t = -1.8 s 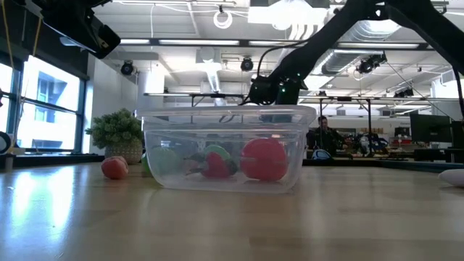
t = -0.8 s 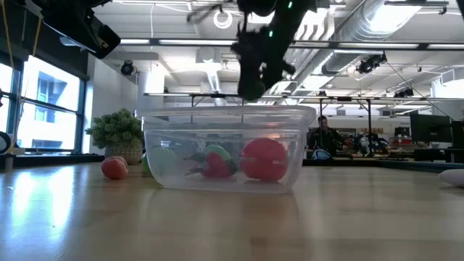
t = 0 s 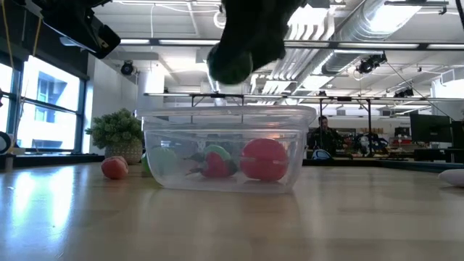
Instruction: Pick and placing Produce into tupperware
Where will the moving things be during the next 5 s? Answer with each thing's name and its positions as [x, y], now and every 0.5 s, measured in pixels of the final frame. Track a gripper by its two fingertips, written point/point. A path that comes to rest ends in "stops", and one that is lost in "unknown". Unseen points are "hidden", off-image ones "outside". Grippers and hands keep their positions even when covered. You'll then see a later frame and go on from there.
dark green avocado: [230, 64] [230, 114] [231, 136] [234, 142] [237, 147] [240, 153] stops
red chili pepper: [212, 165] [212, 165] [212, 165] [209, 165] [205, 165] stops
robot's right gripper: [216, 68]/[229, 80] [215, 123]/[231, 128] [218, 149]/[234, 149] [216, 149]/[235, 148] [212, 111]/[234, 119] [227, 46]/[236, 51] [229, 91]/[224, 97] [229, 130]/[222, 132] [225, 142]/[219, 141] [223, 150]/[218, 147] [218, 149]/[217, 147]

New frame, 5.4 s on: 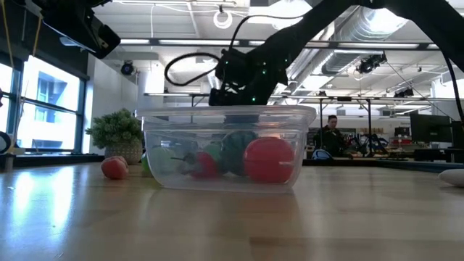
yellow bell pepper: hidden hidden hidden hidden hidden hidden hidden [223, 112] [221, 91] [220, 81] [212, 128]
robot's right gripper: [218, 156]/[218, 154] [219, 160]/[221, 157] [220, 165]/[221, 162] [218, 164]/[219, 162] [217, 163]/[218, 161] [217, 162]/[218, 161] [216, 162]/[217, 160] [214, 129]/[216, 128] [206, 66]/[205, 72] [210, 85]/[210, 89] [199, 135]/[199, 135]

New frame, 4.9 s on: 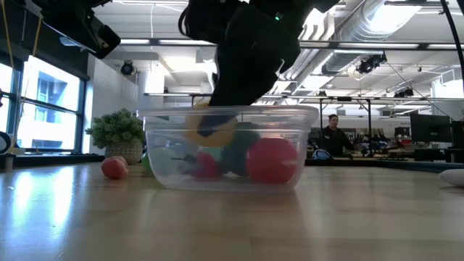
clear plastic tupperware: [228, 149] [229, 149] [231, 149] [232, 149] [232, 149] [232, 149] [236, 140] [233, 134] [231, 146] [242, 148] [246, 148]
dark green avocado: [241, 153] [243, 153] [244, 153] [244, 153] [244, 153] [244, 153] [245, 151] [249, 149] [256, 153] [271, 154] [276, 154]
yellow bell pepper: [213, 125] [207, 139] [201, 152] [198, 159] [198, 159] [197, 159] [201, 155] [199, 148] [197, 157] [205, 160] [207, 160]
red tomato: [272, 160] [273, 160] [275, 160] [276, 160] [276, 160] [276, 160] [277, 154] [267, 150] [247, 157] [253, 159] [256, 159]
robot's right gripper: [201, 133]/[202, 133] [195, 134]/[196, 134] [194, 134]/[197, 132] [221, 106]/[224, 104] [264, 119]/[264, 115] [272, 126]/[273, 122] [269, 135]/[270, 131] [278, 139]/[278, 135] [289, 136]/[288, 131] [314, 129]/[310, 124] [306, 119]/[302, 114]

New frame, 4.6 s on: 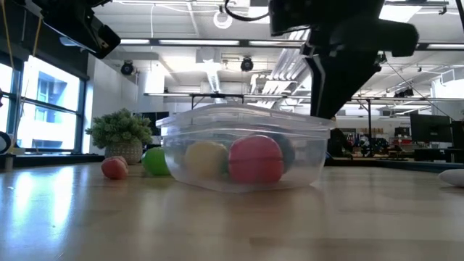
robot's left gripper: [98, 49]/[97, 48] [98, 49]/[97, 48] [98, 49]/[97, 48] [98, 49]/[97, 48] [98, 49]/[97, 48] [98, 49]/[97, 48] [98, 49]/[97, 48] [98, 49]/[97, 48] [108, 43]/[107, 42] outside [191, 26]/[191, 25]
robot's right gripper: [318, 126]/[314, 121] [303, 118]/[299, 113] [260, 35]/[260, 38] [240, 28]/[241, 31] [269, 59]/[268, 63] [327, 45]/[323, 50] [349, 42]/[343, 49] [353, 48]/[349, 56] stops

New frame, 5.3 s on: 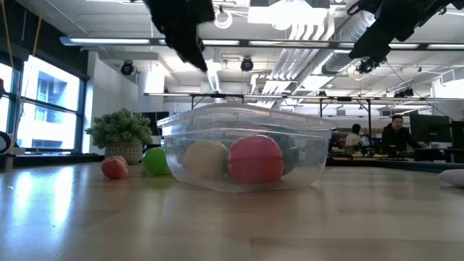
robot's left gripper: [207, 74]/[207, 74] [208, 108]/[207, 108] [211, 112]/[209, 109] [206, 142]/[201, 139] [208, 158]/[202, 156] [216, 157]/[212, 156] [220, 164]/[216, 162] [229, 162]/[226, 159] [239, 159]/[237, 155] [244, 159]/[245, 155] [246, 159]/[245, 157]

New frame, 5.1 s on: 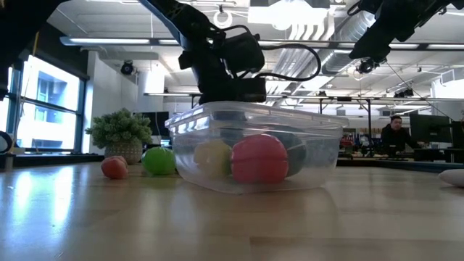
robot's left gripper: [246, 159]/[244, 157] [236, 162]/[234, 163] [240, 160]/[238, 162] [247, 158]/[245, 159] [250, 142]/[252, 141] [254, 126]/[268, 122] [244, 140]/[263, 136] [243, 146]/[262, 142] [239, 146]/[267, 140] [240, 161]/[269, 158] [242, 163]/[269, 161]

